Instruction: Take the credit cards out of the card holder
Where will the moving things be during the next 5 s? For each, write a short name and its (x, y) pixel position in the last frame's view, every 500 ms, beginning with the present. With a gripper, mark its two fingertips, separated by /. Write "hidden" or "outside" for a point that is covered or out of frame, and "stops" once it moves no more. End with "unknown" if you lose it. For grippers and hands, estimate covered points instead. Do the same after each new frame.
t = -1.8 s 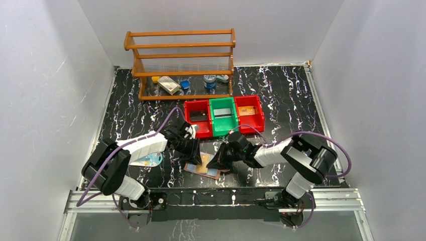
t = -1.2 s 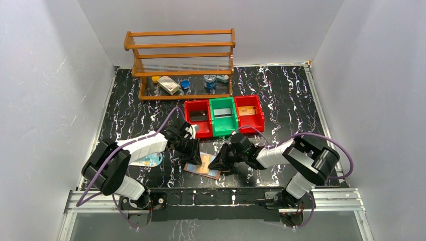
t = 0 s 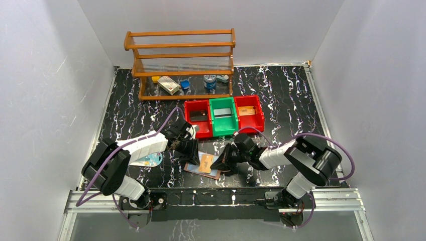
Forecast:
orange credit card: (206, 163) (206, 163) (205, 162) (204, 161) (204, 161) (204, 161) (205, 161) (207, 159) (215, 148) (235, 127) (242, 116)
left gripper: (196, 165)/(200, 164) (193, 163)/(198, 162) (195, 161)/(201, 160) (199, 161)/(206, 160) (198, 165)/(204, 164) (198, 165)/(204, 164) (197, 165)/(203, 164) (195, 165)/(201, 164) (189, 155)/(195, 151) (178, 149)/(178, 131) (174, 148)/(172, 125)
right gripper: (210, 166)/(213, 169) (211, 167)/(213, 169) (209, 166)/(212, 168) (207, 164)/(210, 166) (207, 164)/(210, 166) (206, 161)/(209, 164) (204, 160)/(207, 163) (206, 159)/(209, 161) (215, 148)/(217, 151) (235, 127)/(237, 131) (242, 116)/(244, 119)

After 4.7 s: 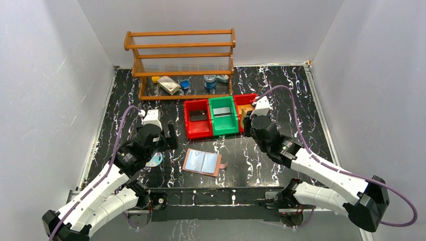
orange credit card: (243, 119) (242, 114) (241, 110) hidden hidden hidden hidden hidden hidden (246, 109) (246, 109)
right gripper: (243, 120)/(245, 124) (241, 114)/(243, 117) (239, 108)/(242, 111) (238, 107)/(241, 110) (237, 108)/(240, 111) (236, 109)/(240, 111) (236, 109)/(241, 112) (236, 109)/(242, 113) (237, 106)/(244, 112) (237, 99)/(247, 110) (227, 115)/(237, 121)

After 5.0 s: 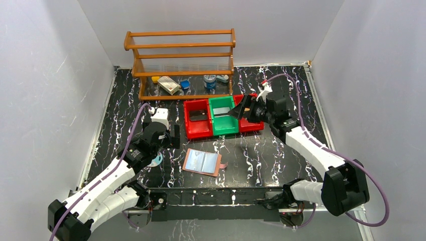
left gripper: (177, 148)/(177, 125) (176, 147)/(176, 125) (171, 145)/(169, 123) (166, 142)/(160, 122) (165, 140)/(159, 120) (166, 140)/(160, 120) (167, 141)/(161, 120) (173, 145)/(173, 127) (186, 154)/(198, 150) (191, 162)/(202, 158) (197, 165)/(207, 162)
right gripper: (228, 113)/(239, 119) (209, 145)/(215, 147) (197, 154)/(204, 156) (190, 157)/(199, 158) (187, 158)/(195, 158) (187, 157)/(195, 159) (191, 158)/(198, 159) (197, 158)/(204, 159) (199, 159)/(206, 160) (201, 158)/(207, 160) (205, 155)/(211, 160)

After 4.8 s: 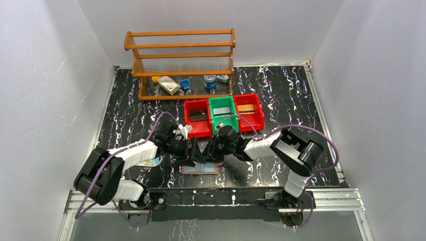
left gripper: (194, 166)/(204, 162) (200, 165)/(210, 162) (206, 163)/(215, 162) (201, 160)/(208, 158) (191, 155)/(197, 153) (185, 153)/(191, 151) (185, 153)/(191, 151) (188, 156)/(194, 154) (190, 160)/(196, 159) (190, 162)/(194, 162) (189, 162)/(193, 162)
right gripper: (202, 157)/(208, 160) (208, 152)/(214, 159) (214, 147)/(221, 158) (213, 145)/(221, 155) (212, 145)/(220, 152) (202, 150)/(210, 154) (198, 155)/(205, 158) (198, 158)/(204, 160) stops

